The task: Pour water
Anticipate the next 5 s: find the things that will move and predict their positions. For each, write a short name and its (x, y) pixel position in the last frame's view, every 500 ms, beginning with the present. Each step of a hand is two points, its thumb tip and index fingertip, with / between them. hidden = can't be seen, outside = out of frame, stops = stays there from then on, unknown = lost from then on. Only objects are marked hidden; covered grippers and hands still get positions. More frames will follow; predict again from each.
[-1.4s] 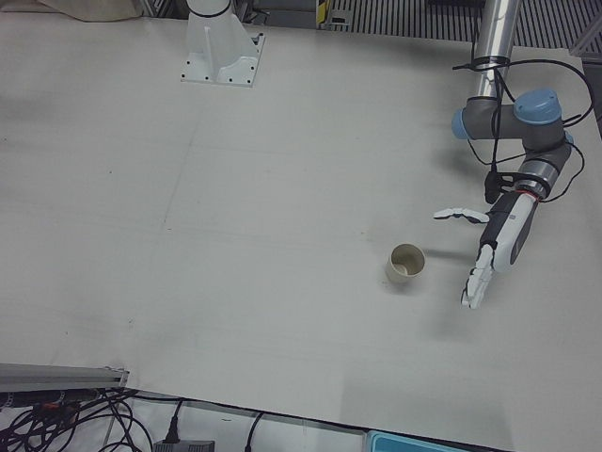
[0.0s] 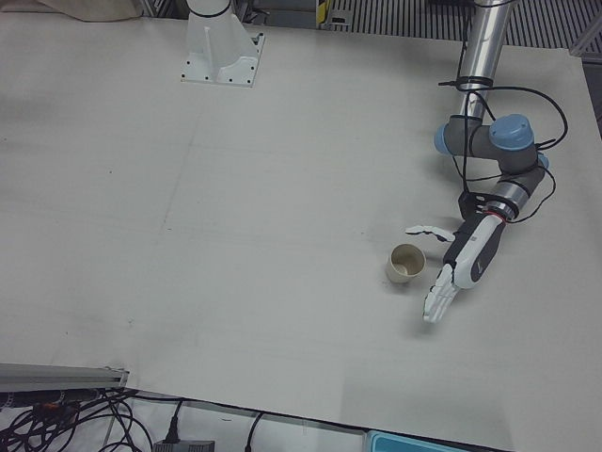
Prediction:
beige cup: (405, 263) (405, 263) (405, 263) (401, 260) (397, 257) (393, 255) (389, 252) (385, 249) (381, 247) (380, 245) (385, 244)
right robot hand: (405, 232)/(426, 314) (397, 234)/(414, 314) (388, 235)/(402, 315) (385, 237)/(396, 294) (382, 239)/(389, 273) (380, 235)/(388, 271) (378, 231)/(387, 270) (374, 227)/(384, 268) (370, 224)/(380, 267) (369, 222)/(380, 265) (374, 222)/(386, 265)

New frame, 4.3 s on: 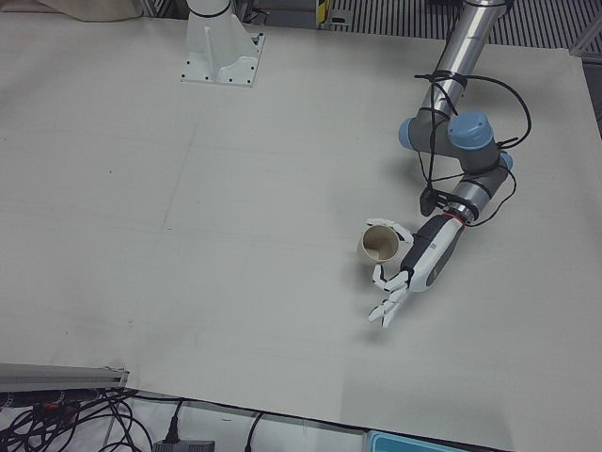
beige cup: (378, 245) (383, 244) (388, 244) (389, 242) (391, 241) (369, 243) (337, 243) (294, 236) (251, 230) (213, 220) (187, 204)
right robot hand: (367, 222)/(378, 266) (372, 222)/(384, 265) (377, 221)/(389, 264) (378, 219)/(390, 263) (379, 218)/(392, 262) (357, 218)/(369, 264) (326, 218)/(335, 265) (286, 212)/(289, 257) (247, 206)/(244, 249) (212, 197)/(204, 238) (188, 182)/(177, 220)

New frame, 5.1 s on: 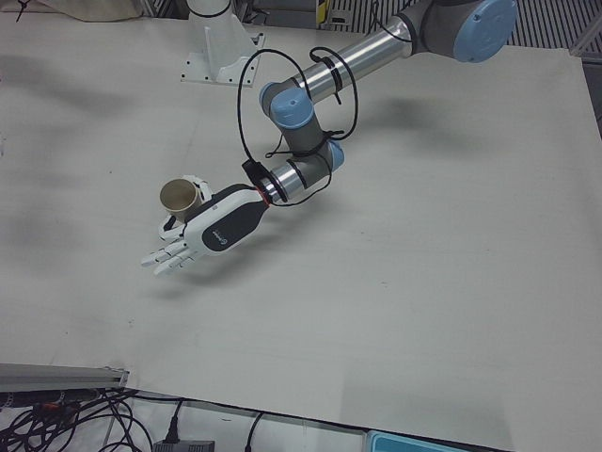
beige cup: (182, 201) (166, 189) (150, 177) (179, 196) (214, 212) (273, 223) (321, 233) (336, 238) (348, 240) (357, 242) (358, 244)
right robot hand: (182, 179)/(171, 217) (172, 169)/(155, 205) (161, 158)/(139, 193) (183, 175)/(169, 213) (213, 191)/(206, 231) (268, 202)/(268, 242) (313, 212)/(319, 253) (327, 218)/(334, 257) (338, 220)/(347, 258) (354, 220)/(361, 263) (376, 216)/(376, 279)

